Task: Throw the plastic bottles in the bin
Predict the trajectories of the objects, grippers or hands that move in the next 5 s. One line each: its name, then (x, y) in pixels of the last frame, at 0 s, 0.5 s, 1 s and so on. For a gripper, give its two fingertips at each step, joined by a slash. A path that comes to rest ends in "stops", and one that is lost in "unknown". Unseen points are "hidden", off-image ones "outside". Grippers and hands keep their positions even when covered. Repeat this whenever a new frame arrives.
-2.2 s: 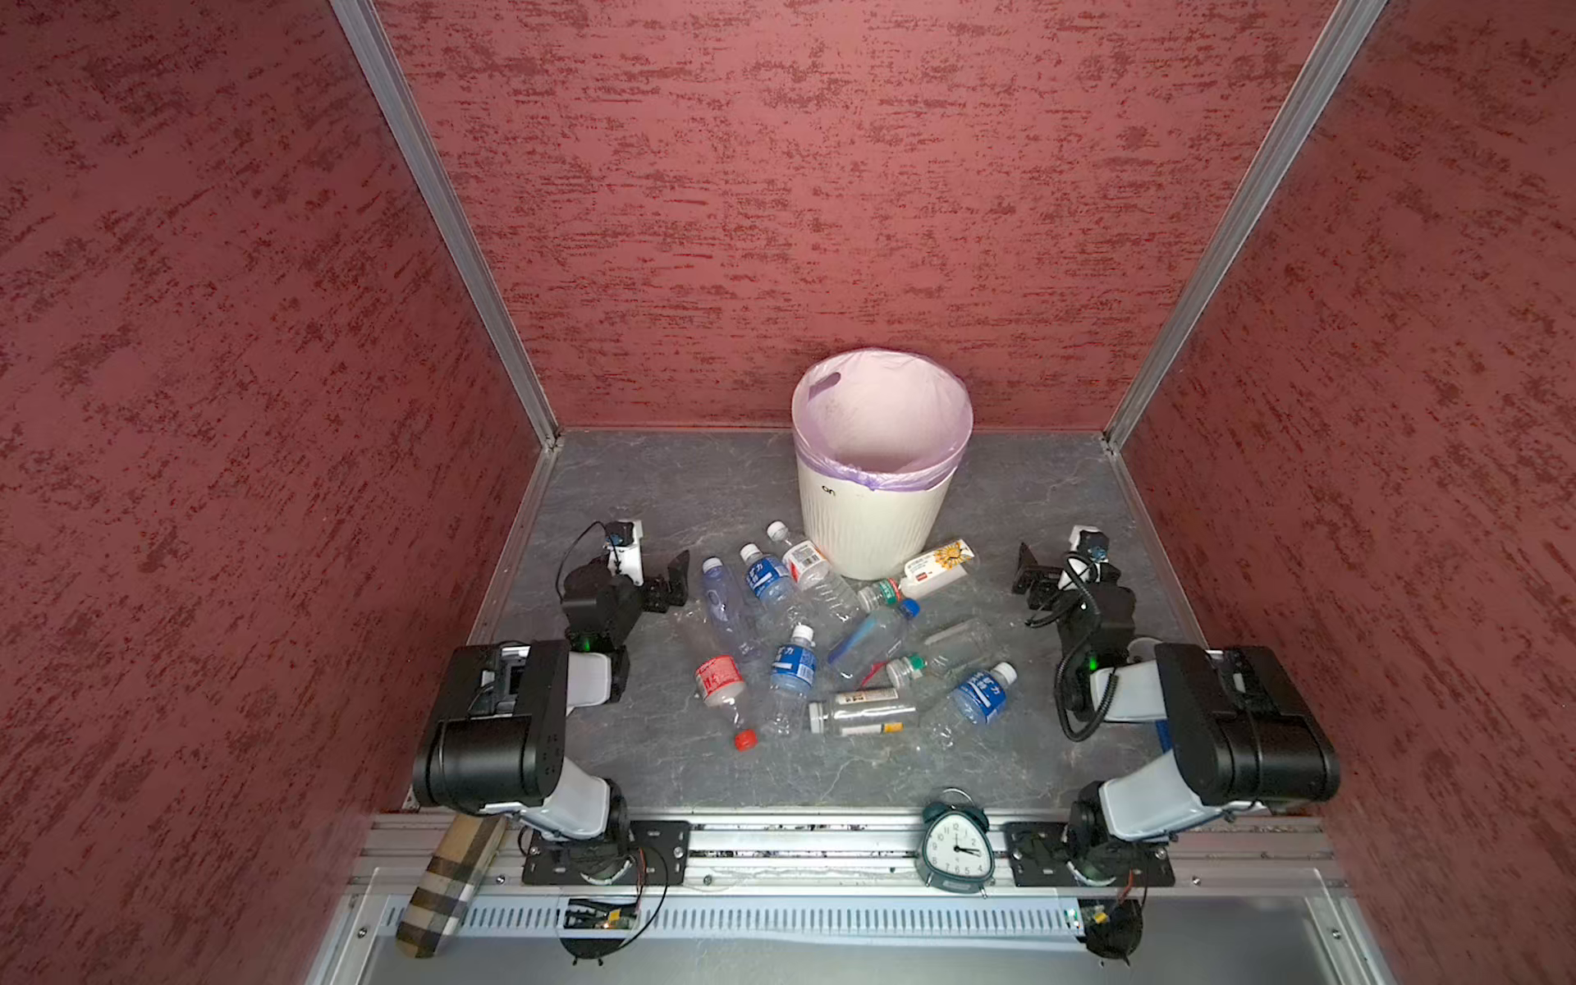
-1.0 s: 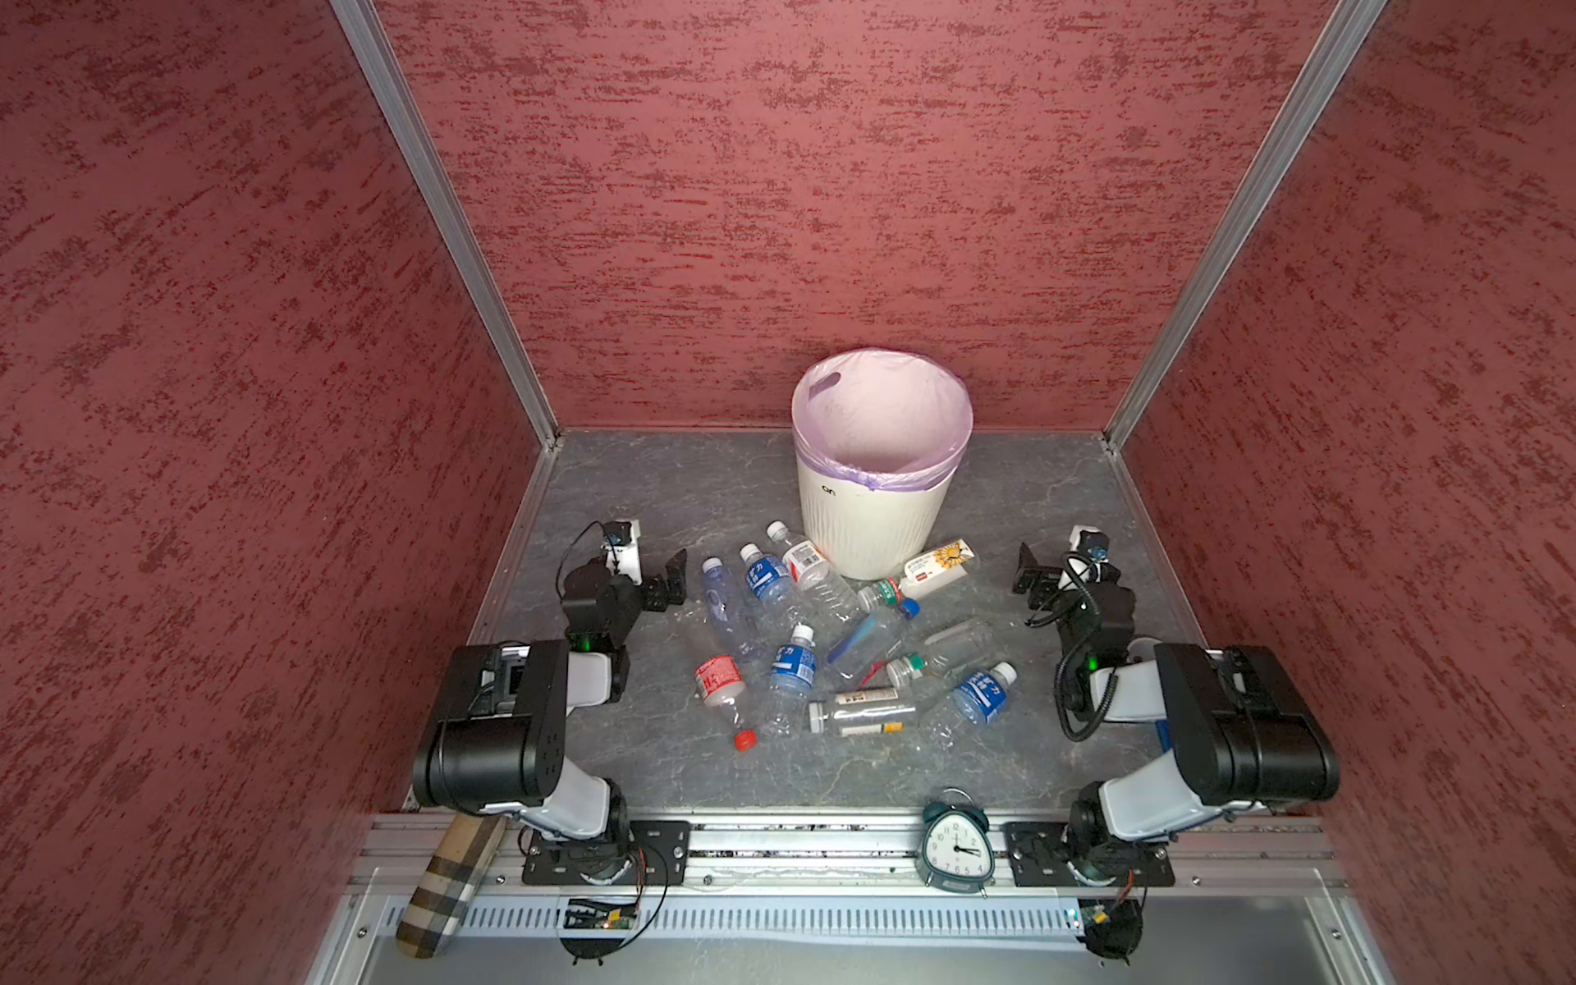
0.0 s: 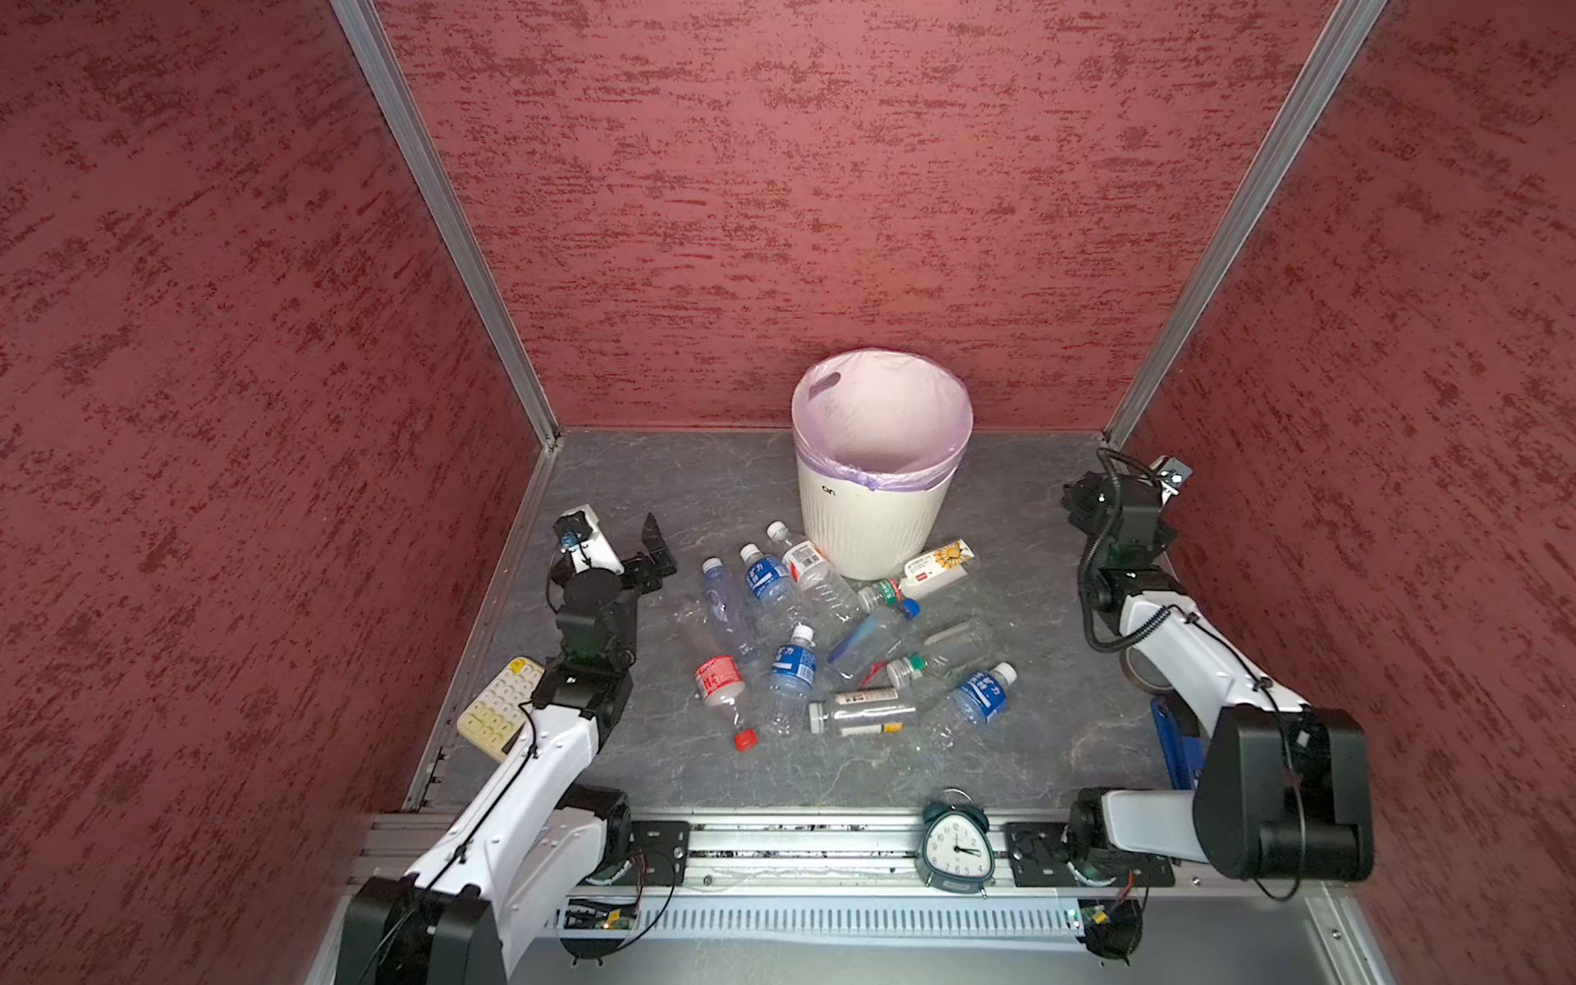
red-label cola bottle: (714, 670) (714, 670) (714, 670) (714, 670) (714, 670) (712, 673) (709, 672) (706, 652) (700, 611) (709, 537) (806, 397)
robot's left gripper: (588, 538)/(651, 518) (614, 584)/(673, 556) (654, 643)/(704, 618) (672, 668)/(723, 643) (680, 671)/(729, 646) (681, 676)/(727, 652) (689, 669)/(719, 655) (685, 642)/(711, 628) (681, 608)/(707, 600) (689, 534)/(717, 532) (790, 315)/(823, 316)
robot's right gripper: (1095, 478)/(1150, 516) (1044, 525)/(1103, 556) (973, 572)/(1034, 586) (962, 591)/(1022, 603) (957, 595)/(1017, 608) (956, 602)/(1015, 615) (956, 604)/(1014, 617) (955, 605)/(1012, 617) (948, 594)/(1005, 607) stops

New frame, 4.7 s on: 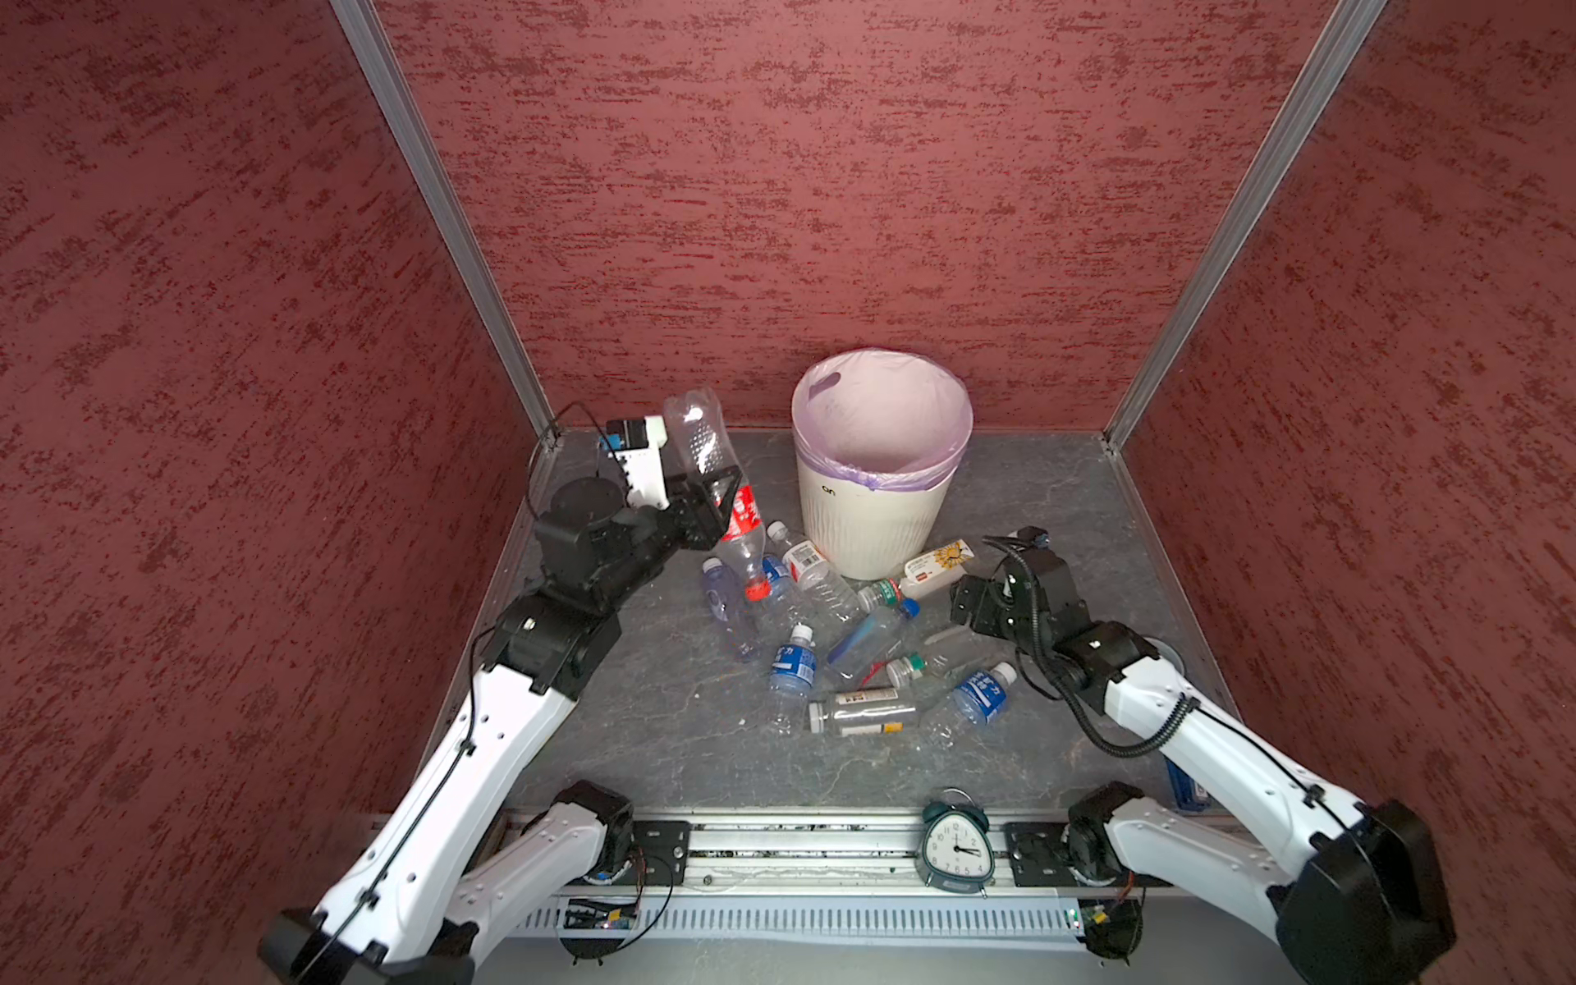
red-label cola bottle: (721, 488) (862, 337) hidden (862, 460) stops
robot's left gripper: (709, 472)/(739, 471) (821, 278)/(880, 280) (797, 331)/(856, 336) (738, 422)/(799, 429) (713, 545)/(771, 547) (728, 587)/(784, 591) (743, 599)/(798, 604) stops
robot's right gripper: (951, 588)/(1008, 601) (957, 584)/(1014, 598) (954, 591)/(1012, 606) (929, 570)/(984, 588) (940, 574)/(995, 594) (941, 631)/(996, 651) (942, 692)/(996, 714) (940, 703)/(995, 730) (950, 701)/(999, 729) (956, 707)/(997, 731) (963, 703)/(996, 721)

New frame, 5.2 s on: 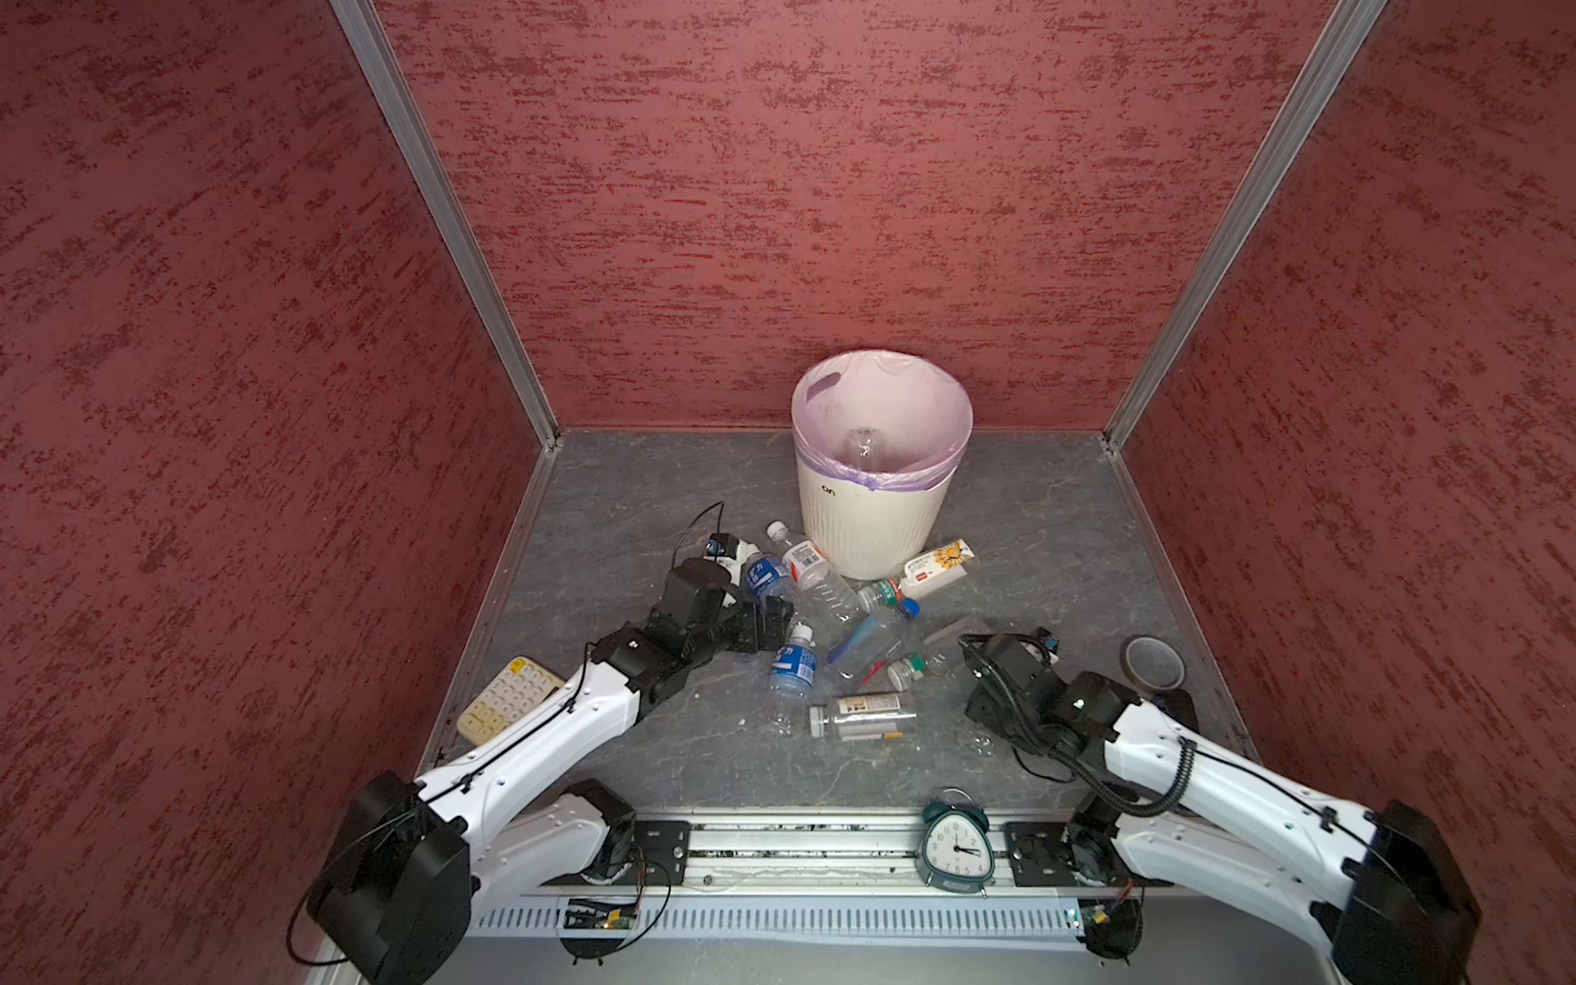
blue-label water bottle: (992, 702) (994, 651) (982, 579) (917, 499) (857, 431) hidden hidden hidden hidden hidden hidden
robot's left gripper: (736, 604)/(791, 609) (732, 609)/(788, 613) (718, 609)/(774, 608) (707, 615)/(763, 608) (695, 628)/(750, 619) (689, 638)/(745, 624) (691, 621)/(743, 605) (698, 609)/(748, 593) (701, 620)/(751, 604) stops
robot's right gripper: (972, 698)/(1005, 716) (973, 645)/(1008, 657) (957, 582)/(995, 585) (919, 414)/(962, 414) (874, 318)/(943, 320) (939, 335)/(1017, 341) (963, 433)/(1036, 438) (957, 503)/(1024, 508) (962, 538)/(1028, 544) (964, 547)/(1027, 556) (969, 554)/(1024, 562)

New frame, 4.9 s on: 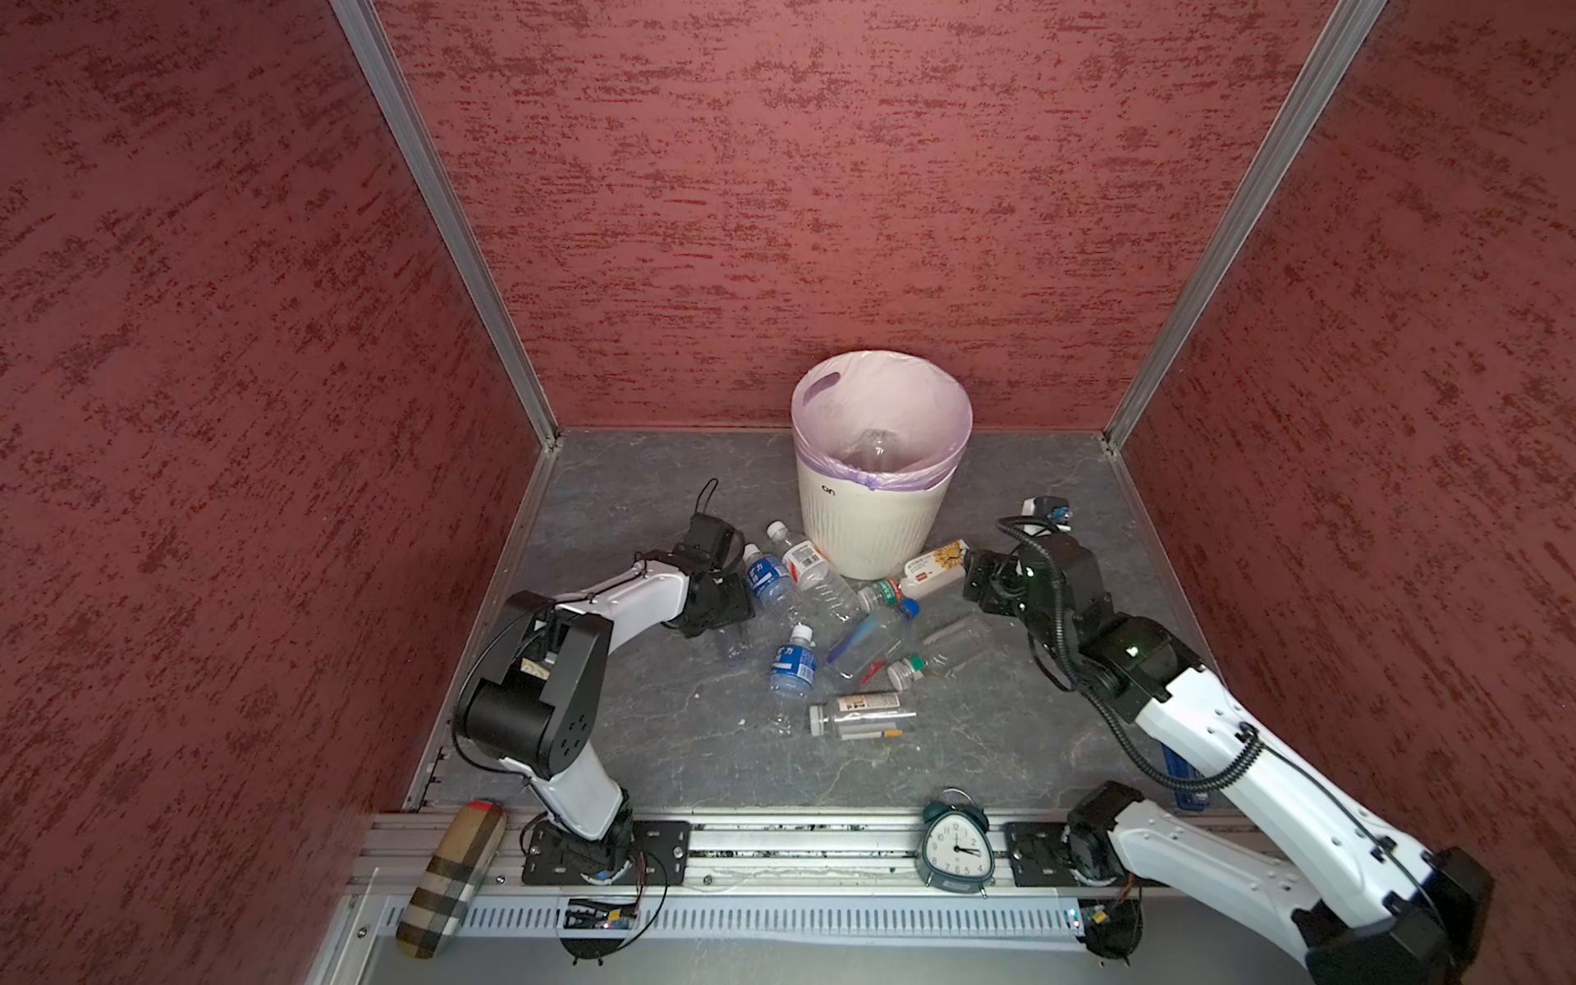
purple-tinted clear bottle: (726, 613) (729, 611) (719, 601) (703, 585) hidden hidden hidden hidden hidden hidden hidden
robot's left gripper: (710, 621)/(747, 609) (716, 618)/(745, 609) (710, 609)/(737, 601) (698, 590)/(727, 585) (685, 571)/(716, 568) (754, 439)/(786, 441) (837, 331)/(892, 332) (802, 351)/(862, 356) (765, 435)/(825, 443) (750, 516)/(807, 521) (745, 549)/(799, 552)
robot's right gripper: (968, 554)/(1024, 562) (974, 558)/(1021, 565) (966, 571)/(1012, 578) (950, 581)/(994, 588) (939, 581)/(981, 588) (942, 580)/(984, 588) (948, 575)/(997, 585) (943, 589)/(995, 601) (936, 606)/(988, 624) (925, 622)/(977, 642) (917, 614)/(965, 633)

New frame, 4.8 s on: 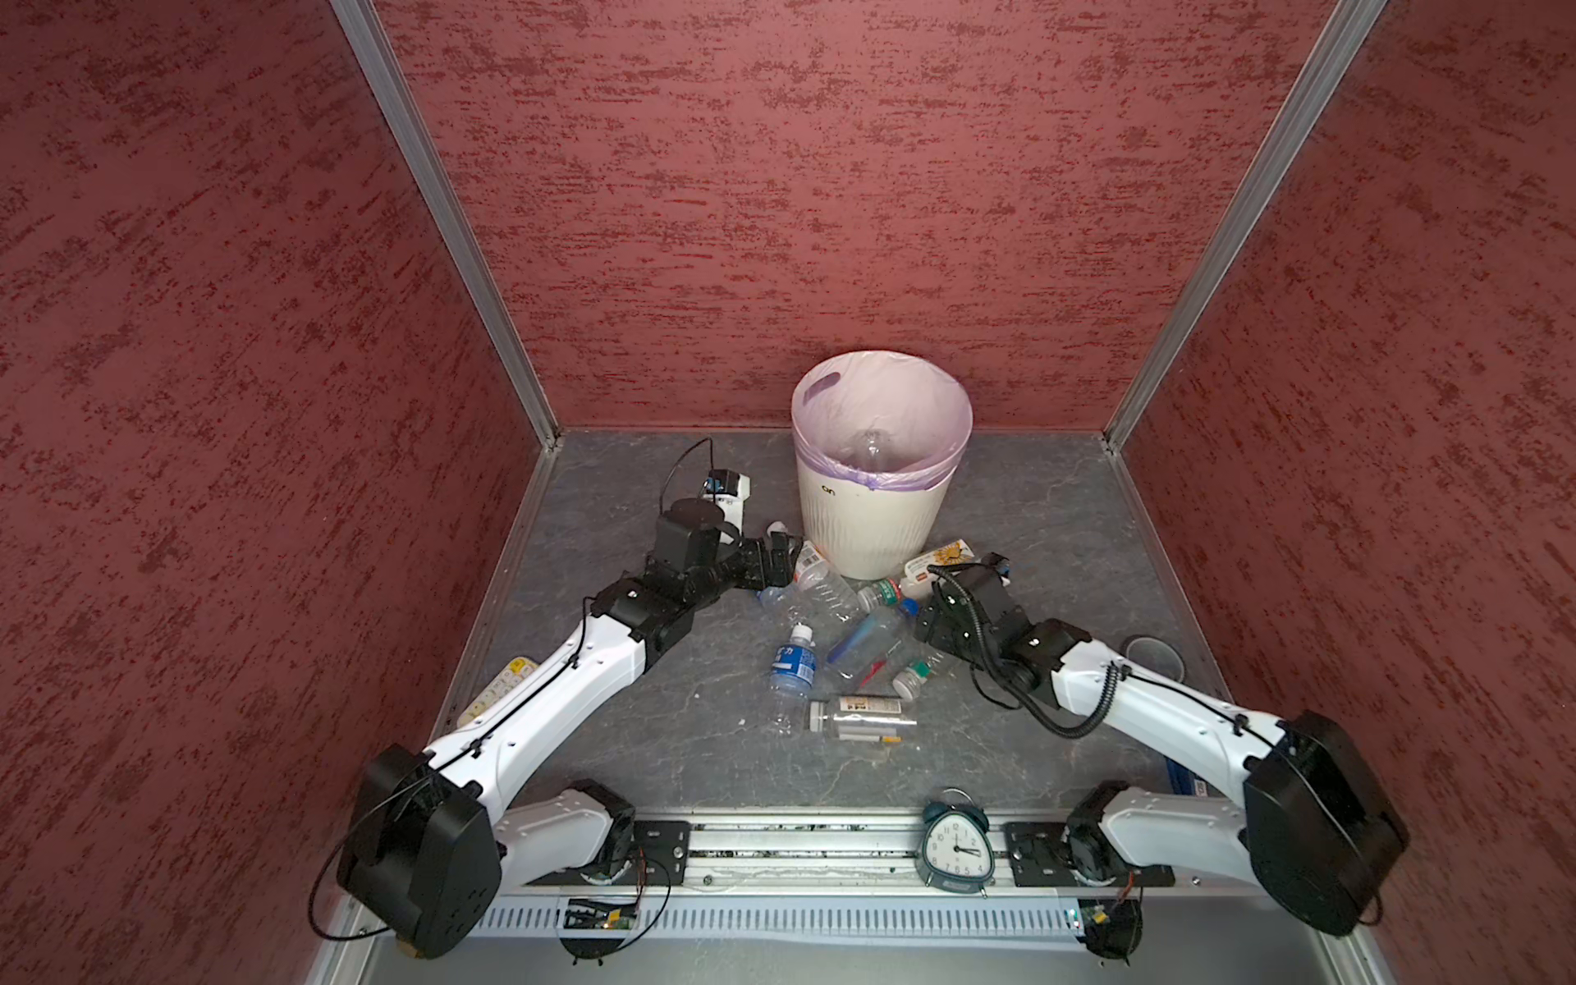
clear bottle with green neck band: (938, 653) (936, 655) (933, 655) (939, 659) (942, 659) (946, 657) (954, 652) (967, 640) (984, 624) (986, 536) (931, 486)
robot's left gripper: (746, 537)/(801, 541) (745, 558)/(799, 560) (744, 563)/(798, 566) (742, 572)/(796, 574) (743, 572)/(797, 574) (743, 574)/(796, 575) (741, 581)/(795, 581) (741, 594)/(795, 595) (747, 614)/(801, 618) (749, 623)/(803, 630) (742, 634)/(795, 639)
robot's right gripper: (917, 616)/(967, 635) (921, 620)/(971, 638) (920, 636)/(969, 652) (920, 642)/(963, 654) (931, 639)/(976, 650) (933, 641)/(973, 647) (939, 630)/(973, 635) (952, 618)/(986, 623) (960, 605)/(993, 607) (965, 532)/(1002, 532) (898, 321)/(965, 331)

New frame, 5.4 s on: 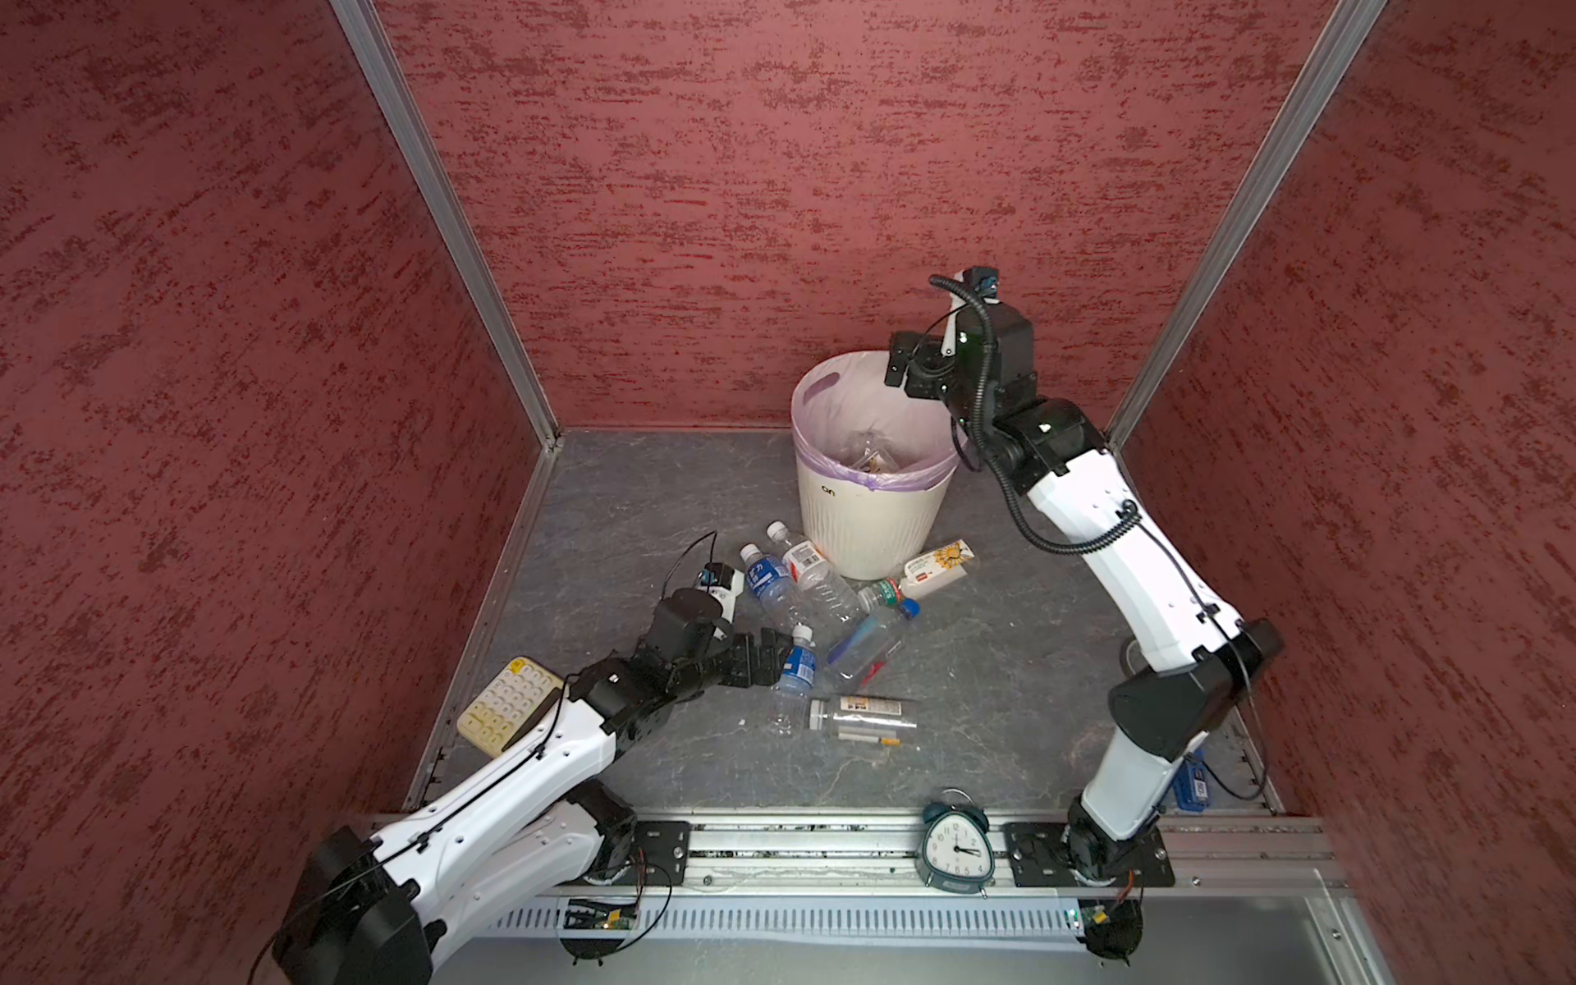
blue-label water bottle: (791, 680) (791, 680) (791, 680) (791, 680) (791, 680) (786, 680) (782, 678) (763, 663) (740, 645) (718, 625) (707, 606)
robot's left gripper: (737, 638)/(792, 643) (745, 653)/(801, 660) (758, 658)/(813, 668) (765, 660)/(817, 672) (765, 666)/(812, 677) (768, 668)/(812, 679) (772, 667)/(808, 675) (759, 649)/(796, 657) (730, 632)/(767, 637) (703, 621)/(740, 625) (720, 557)/(760, 563)
robot's right gripper: (901, 335)/(970, 342) (939, 375)/(1009, 382) (947, 444)/(1013, 448) (945, 495)/(1006, 498) (942, 533)/(999, 536) (941, 546)/(996, 551) (938, 562)/(990, 566) (938, 572)/(988, 578) (925, 582)/(974, 587) stops

